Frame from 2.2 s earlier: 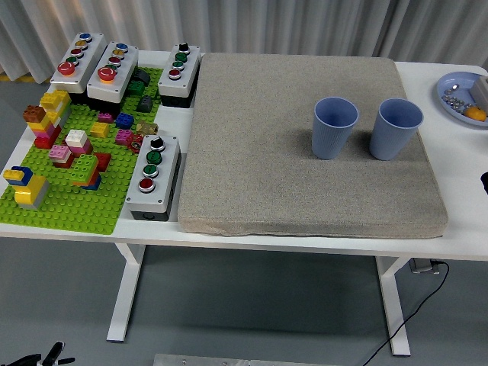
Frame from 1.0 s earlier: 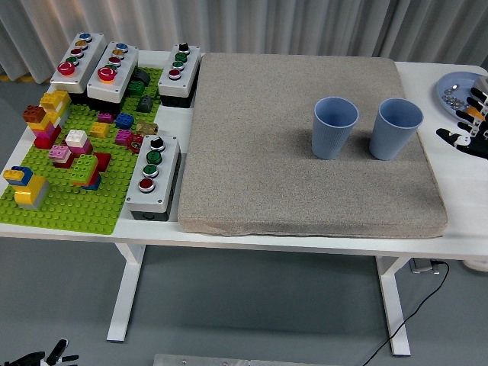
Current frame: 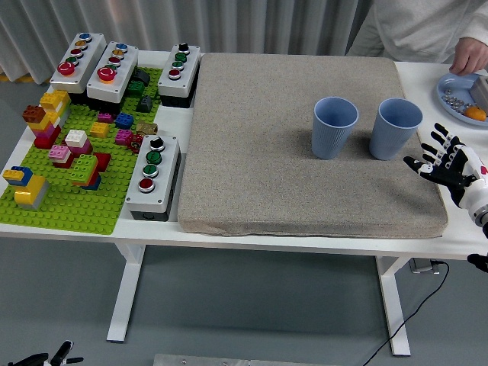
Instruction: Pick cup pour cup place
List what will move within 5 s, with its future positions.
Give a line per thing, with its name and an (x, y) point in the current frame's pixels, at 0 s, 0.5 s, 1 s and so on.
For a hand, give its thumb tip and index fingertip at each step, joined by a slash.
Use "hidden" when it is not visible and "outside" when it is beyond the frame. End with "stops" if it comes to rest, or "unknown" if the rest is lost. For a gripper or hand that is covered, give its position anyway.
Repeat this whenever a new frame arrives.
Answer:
right robot hand: (404, 159)/(435, 124) (403, 154)/(434, 121) (397, 150)/(428, 117) (392, 149)/(423, 116) (388, 148)/(420, 115) (388, 146)/(418, 114) (390, 143)/(418, 108) (388, 141)/(418, 108) (388, 139)/(418, 106) (386, 138)/(416, 106) (385, 137)/(414, 105)
left robot hand: (70, 342)/(83, 359) (72, 339)/(85, 356) (73, 337)/(86, 354) (74, 336)/(87, 354) (74, 336)/(87, 353) (74, 336)/(87, 353) (75, 333)/(88, 351) (76, 332)/(90, 349) stops
human hand: (451, 70)/(455, 74) (407, 24)/(402, 31) outside outside outside outside outside outside outside outside outside

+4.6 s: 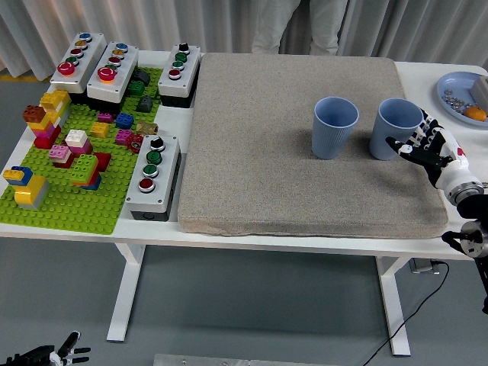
blue plastic cup: (396, 128) (396, 128) (395, 128) (395, 128) (395, 128) (394, 128) (394, 128) (391, 126) (387, 119) (382, 102) (378, 92)
right robot hand: (386, 138)/(416, 106) (384, 136)/(413, 104) (383, 136)/(411, 106) (382, 137)/(409, 109) (381, 137)/(406, 111) (380, 136)/(405, 111) (380, 134)/(404, 110) (377, 133)/(401, 108) (372, 129)/(397, 99) (369, 120)/(392, 82) (366, 115)/(386, 69)

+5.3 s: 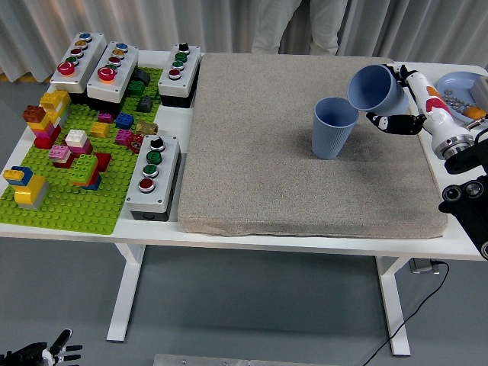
blue plastic cup: (377, 91) (376, 90) (373, 90) (371, 89) (369, 85) stops
right robot hand: (366, 114)/(380, 66) (365, 115)/(373, 66) (364, 115)/(367, 66) (363, 114)/(363, 65) (363, 110)/(361, 60) (362, 109)/(358, 60) (362, 109)/(357, 60) (363, 107)/(356, 59) (363, 106)/(355, 58) (366, 103)/(356, 56) (368, 104)/(356, 58)

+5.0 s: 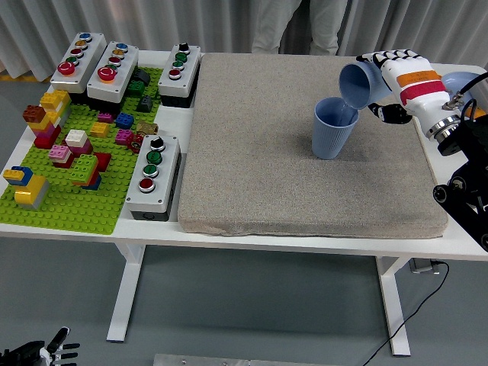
blue plastic cup: (367, 83) (367, 85) (373, 84) (388, 82) (396, 86) (397, 91) (397, 107) (397, 118) (396, 124) (390, 129) (387, 131)
right robot hand: (368, 104)/(356, 58) (369, 106)/(356, 60) (371, 106)/(364, 59) (377, 102)/(388, 59) (384, 93)/(411, 68) (387, 93)/(414, 78) (385, 110)/(413, 93) (384, 122)/(412, 104) (382, 129)/(408, 108) (376, 136)/(402, 111) (371, 141)/(396, 114)

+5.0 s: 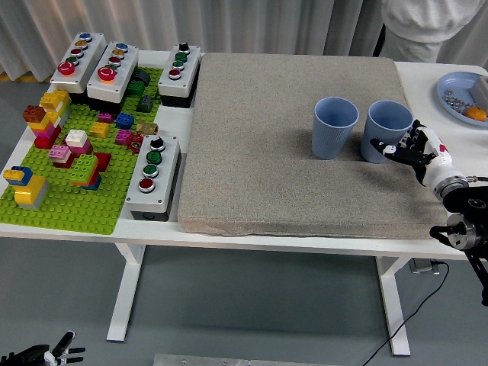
right robot hand: (371, 141)/(396, 114) (371, 142)/(397, 114) (372, 143)/(397, 114) (371, 145)/(399, 114) (380, 142)/(407, 106) (391, 136)/(419, 100) (404, 107)/(435, 71) (432, 33)/(468, 2) outside outside outside
left robot hand: (72, 331)/(85, 349) (72, 331)/(85, 349) (72, 333)/(85, 352) (70, 336)/(83, 355) (69, 336)/(82, 354) (67, 336)/(80, 354) (64, 337)/(78, 355) stops

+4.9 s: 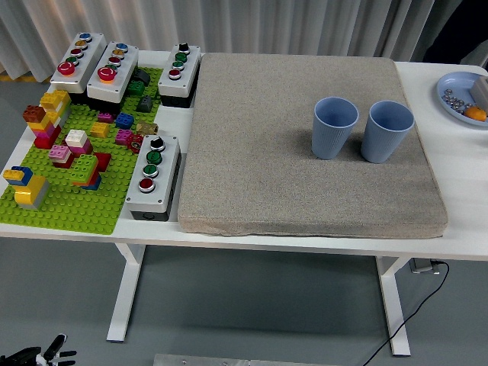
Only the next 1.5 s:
left robot hand: (63, 335)/(76, 353) (63, 337)/(75, 355) (57, 349)/(70, 364) (56, 352)/(68, 364)

